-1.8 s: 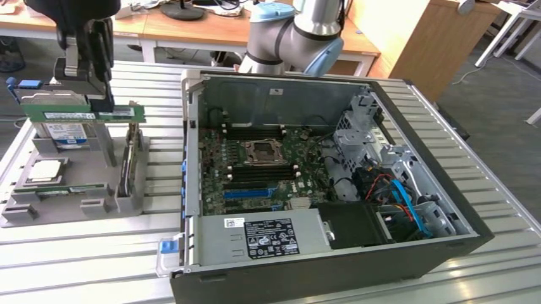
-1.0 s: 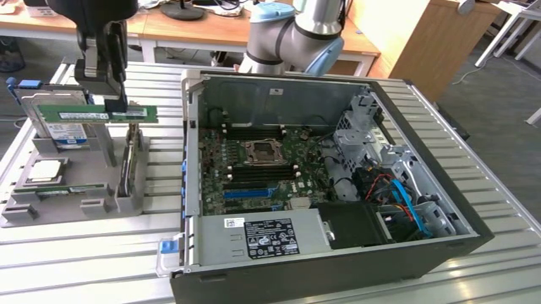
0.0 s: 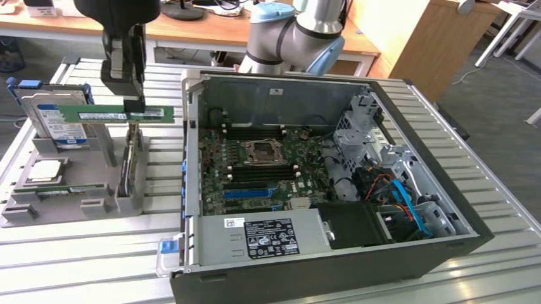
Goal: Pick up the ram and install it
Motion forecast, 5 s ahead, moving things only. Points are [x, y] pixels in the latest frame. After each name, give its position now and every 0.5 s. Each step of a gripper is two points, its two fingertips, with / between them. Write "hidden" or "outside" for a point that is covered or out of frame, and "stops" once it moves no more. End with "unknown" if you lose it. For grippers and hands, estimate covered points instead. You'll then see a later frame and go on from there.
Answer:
green RAM stick: [117, 114] [127, 114] [137, 114] [147, 115] [157, 115] [167, 115] [176, 115] [185, 115] [193, 115] [203, 115] [212, 115]
black robot gripper: [134, 112]/[136, 108] [144, 112]/[146, 108] [155, 113]/[155, 108] [165, 113]/[166, 109] [174, 113]/[175, 109] [184, 113]/[184, 109] [193, 113]/[193, 109] [201, 113]/[201, 109] [210, 113]/[210, 109] [220, 113]/[220, 109] [230, 114]/[229, 109]

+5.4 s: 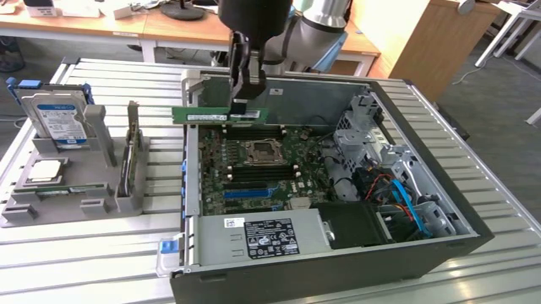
green RAM stick: [220, 116] [230, 116] [239, 116] [249, 116] [259, 117] [267, 117] [273, 117] [277, 117] [282, 117] stops
black robot gripper: [238, 114]/[237, 110] [247, 114]/[246, 110] [257, 114]/[256, 110] [268, 114]/[266, 110] [277, 115]/[275, 111] [285, 115]/[283, 111] [291, 115]/[289, 111] [295, 115]/[293, 111] [300, 116]/[298, 111] stops

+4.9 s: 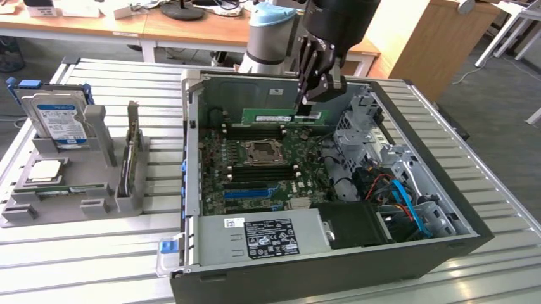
black robot gripper: [303, 116]/[301, 111] [303, 116]/[301, 111] [303, 115]/[300, 111] [302, 113]/[299, 109] [301, 112]/[298, 108] [300, 110]/[298, 106] [299, 109]/[297, 105] stops

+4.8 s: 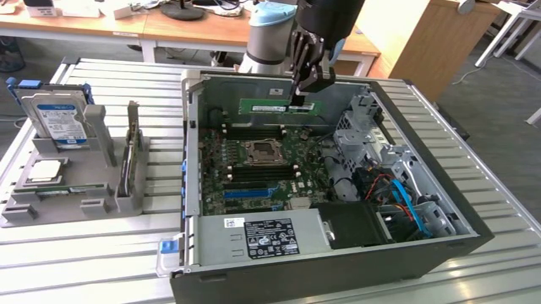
black robot gripper: [297, 106]/[295, 101] [296, 106]/[294, 102] [296, 107]/[294, 103] [295, 109]/[294, 105] [295, 111]/[293, 107] [294, 114]/[293, 109] [294, 115]/[292, 111] stops

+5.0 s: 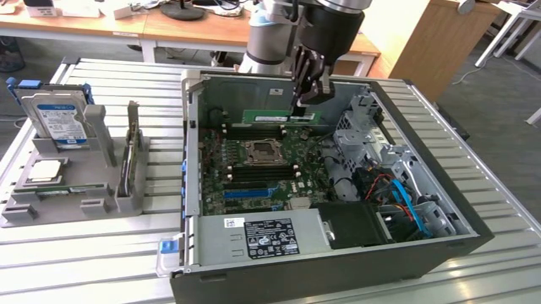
green RAM stick: [281, 117] [282, 117] [283, 117] [283, 117] [283, 118] [282, 120] [281, 123] [280, 126] [279, 128] stops
black robot gripper: [298, 117]/[296, 112] [298, 117]/[297, 112] [299, 117]/[297, 112] [299, 117]/[298, 112] [299, 117]/[297, 113] [298, 119]/[296, 115] [297, 122]/[295, 117] [296, 125]/[295, 120] [295, 127]/[294, 122] [295, 129]/[293, 125] [294, 131]/[292, 127]

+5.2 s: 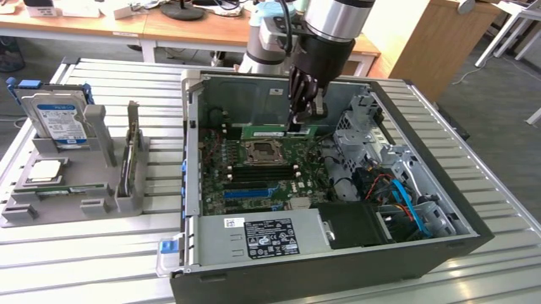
green RAM stick: [278, 133] [278, 135] [277, 138] [277, 140] stops
black robot gripper: [293, 132]/[292, 127] [293, 134]/[291, 130] [292, 137]/[291, 133] [292, 139]/[290, 135] stops

